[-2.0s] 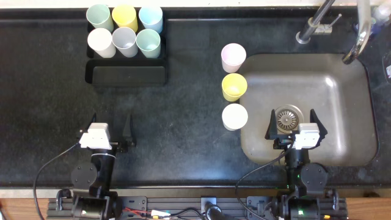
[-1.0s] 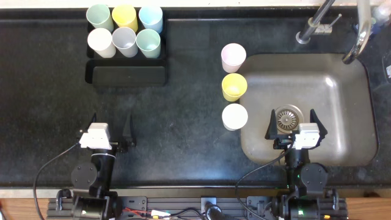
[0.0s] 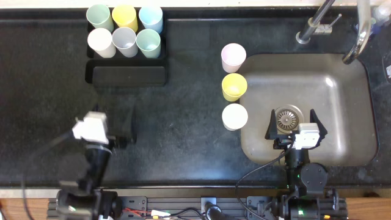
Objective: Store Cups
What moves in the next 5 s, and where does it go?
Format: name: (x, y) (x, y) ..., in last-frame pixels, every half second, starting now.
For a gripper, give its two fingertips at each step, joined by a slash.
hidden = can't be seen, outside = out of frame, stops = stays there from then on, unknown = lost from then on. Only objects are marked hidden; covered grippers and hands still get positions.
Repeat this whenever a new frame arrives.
pink cup: (233, 57) (233, 57) (233, 57) (233, 57) (233, 57) (219, 51) (196, 41) (161, 42) (111, 59) (83, 66) (89, 67)
robot's left gripper: (97, 102)/(131, 107) outside (200, 43)/(228, 37) (203, 56)/(231, 49) (205, 61)/(233, 55) (204, 62)/(231, 57) (213, 53)/(213, 53) (91, 19)/(92, 18) (59, 77)/(59, 77) (69, 74)/(69, 74) (76, 77)/(76, 77)

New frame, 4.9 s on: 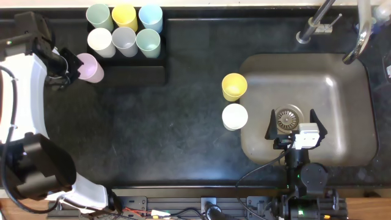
pink cup: (89, 68) (90, 65) (93, 66) (95, 66) (98, 67) (97, 67) (96, 67) (96, 67) (96, 67) (96, 67) hidden
yellow cup: (234, 87) (234, 87) (234, 87) (234, 87) (234, 87) (234, 87) (234, 87) (234, 87) (234, 87) (231, 86) (190, 63)
robot's left gripper: (76, 77)/(76, 76) (77, 73)/(77, 73) (80, 73)/(80, 73) (84, 76)/(84, 75) (81, 79)/(87, 72) (74, 80)/(95, 58) (174, 35)/(204, 25) (211, 78)/(240, 72) (205, 89)/(234, 83) (216, 89)/(220, 88) (192, 73)/(193, 73)

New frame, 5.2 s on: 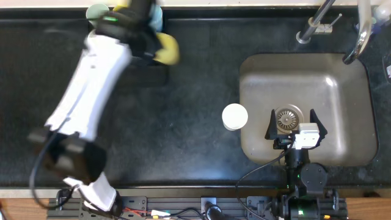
yellow cup: (164, 49) (120, 57) (121, 62) (122, 64) (123, 66) stops
robot's left gripper: (150, 56)/(150, 56) (111, 68)/(112, 68) (115, 72)/(115, 72) (117, 74)/(117, 73) (118, 76)/(119, 75) (109, 88)/(116, 61) (82, 138)/(94, 102) (79, 100)/(109, 94) (83, 114)/(117, 112) (89, 114)/(123, 114) (89, 114)/(123, 114)

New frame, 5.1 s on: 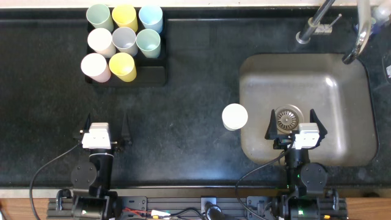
white cup: (235, 117) (235, 117) (235, 117) (235, 117) (235, 117) (235, 117) (234, 116) (225, 91) (185, 53) (148, 51) (149, 59)
robot's right gripper: (274, 110)/(310, 110) (274, 110)/(310, 110) (281, 109)/(320, 106) (252, 123)/(283, 110) (246, 125)/(273, 111) (241, 112)/(267, 99) (245, 109)/(258, 102) (239, 106)/(239, 106) (186, 22)/(186, 22) (160, 47)/(160, 47) (161, 60)/(161, 60)

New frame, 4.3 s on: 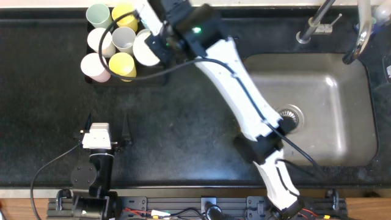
white cup: (147, 48) (148, 56) (149, 63) (150, 69) stops
robot's right gripper: (160, 42)/(160, 42) (161, 54)/(161, 54) (161, 60)/(161, 60) (161, 63)/(161, 63) (162, 64)/(162, 64) (155, 73)/(169, 55) (156, 60)/(176, 39) (194, 19)/(229, 3) (279, 81)/(319, 84) (293, 81)/(327, 93) (299, 96)/(332, 110)

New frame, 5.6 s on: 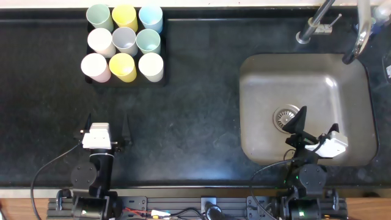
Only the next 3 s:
robot's right gripper: (306, 108)/(335, 124) (306, 107)/(336, 123) (276, 109)/(310, 111) (271, 110)/(305, 110) stops

